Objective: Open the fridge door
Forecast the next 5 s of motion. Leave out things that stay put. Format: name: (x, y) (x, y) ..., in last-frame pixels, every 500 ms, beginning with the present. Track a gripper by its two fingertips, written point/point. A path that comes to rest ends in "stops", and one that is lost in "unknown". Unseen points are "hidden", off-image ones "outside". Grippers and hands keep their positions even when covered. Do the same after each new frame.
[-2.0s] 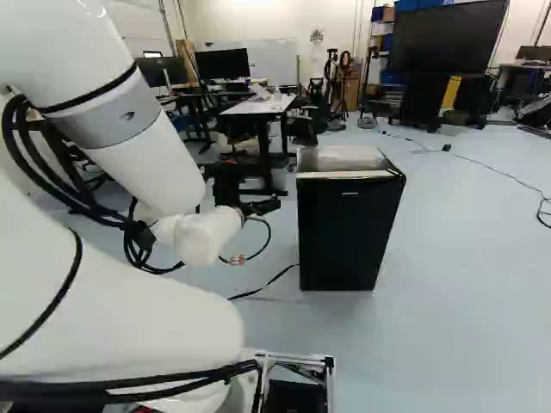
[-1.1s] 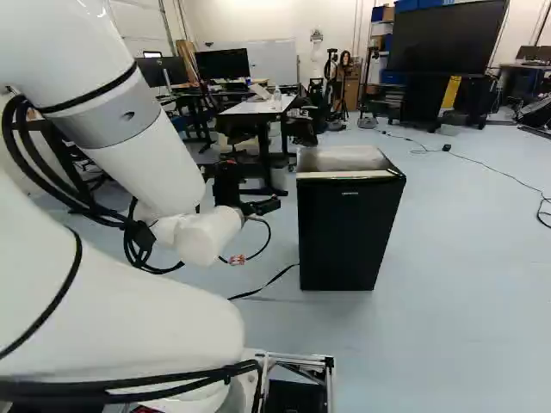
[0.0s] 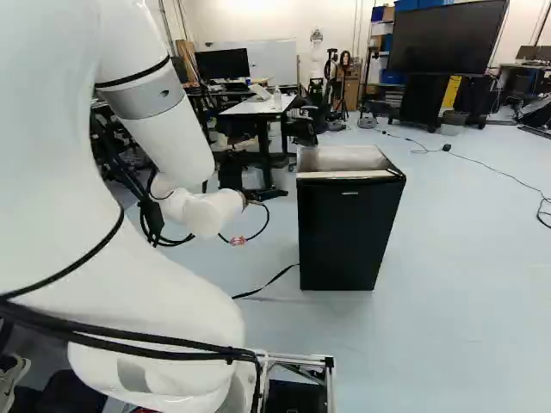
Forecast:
robot's right gripper: (239, 187)/(274, 189) (237, 182)/(271, 185) (247, 177)/(279, 185) (260, 185)/(288, 196) (273, 192)/(297, 206) (284, 191)/(306, 209) (287, 188)/(306, 207) (286, 185)/(304, 204) (294, 184)/(311, 204) (296, 184)/(313, 205) (299, 187)/(314, 209)

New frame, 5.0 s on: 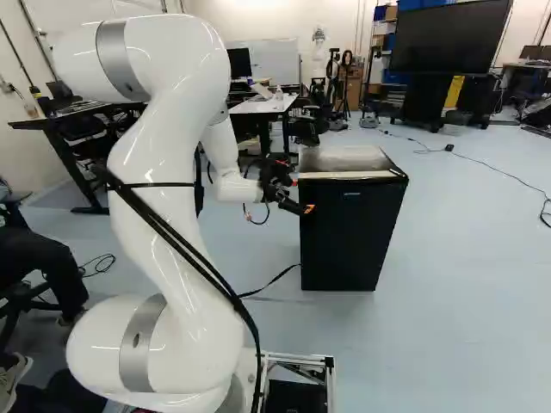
black mini fridge door: (349, 232) (350, 237) (351, 242) (352, 246) (354, 250) (356, 253) (359, 256) (365, 259) (374, 263) (386, 267) (397, 270)
robot's right gripper: (299, 187)/(314, 209) (303, 198)/(316, 224) (306, 210)/(317, 238) (310, 227)/(318, 262) (308, 229)/(315, 264) (318, 226)/(323, 262) (334, 226)/(334, 264) (353, 230)/(348, 268) (375, 238)/(362, 277) (398, 247)/(377, 286) (419, 251)/(394, 290)

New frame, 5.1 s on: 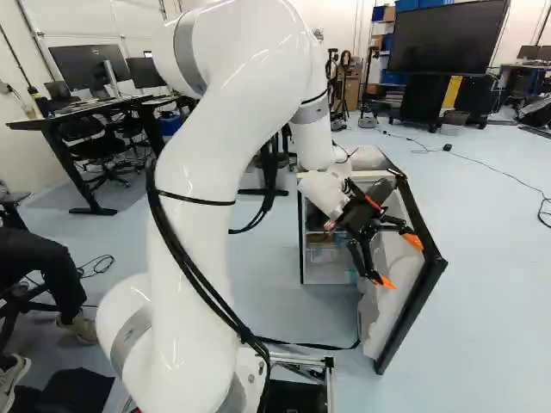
black mini fridge door: (399, 270) (405, 271) (412, 272) stops
robot's right gripper: (421, 252)/(396, 291) (433, 252)/(406, 290) (447, 253)/(417, 290) (439, 253)/(412, 292) (422, 250)/(402, 292) (402, 242)/(393, 287) (379, 232)/(382, 275) (356, 224)/(368, 263) (354, 222)/(367, 260) (347, 216)/(363, 252) (334, 207)/(356, 239)

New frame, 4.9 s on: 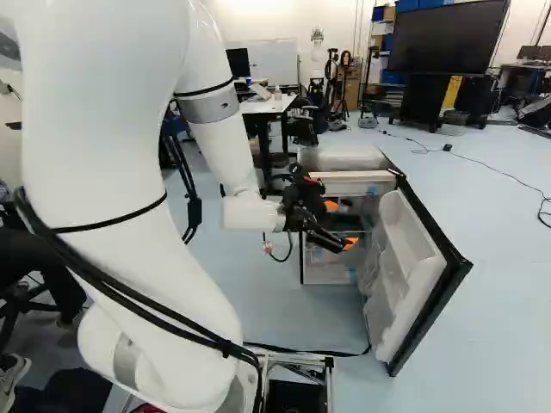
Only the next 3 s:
robot's right gripper: (337, 209)/(358, 242) (319, 199)/(345, 226) (292, 192)/(324, 210) (268, 191)/(303, 202) (251, 193)/(288, 199) (240, 196)/(278, 198) (237, 197)/(275, 198)

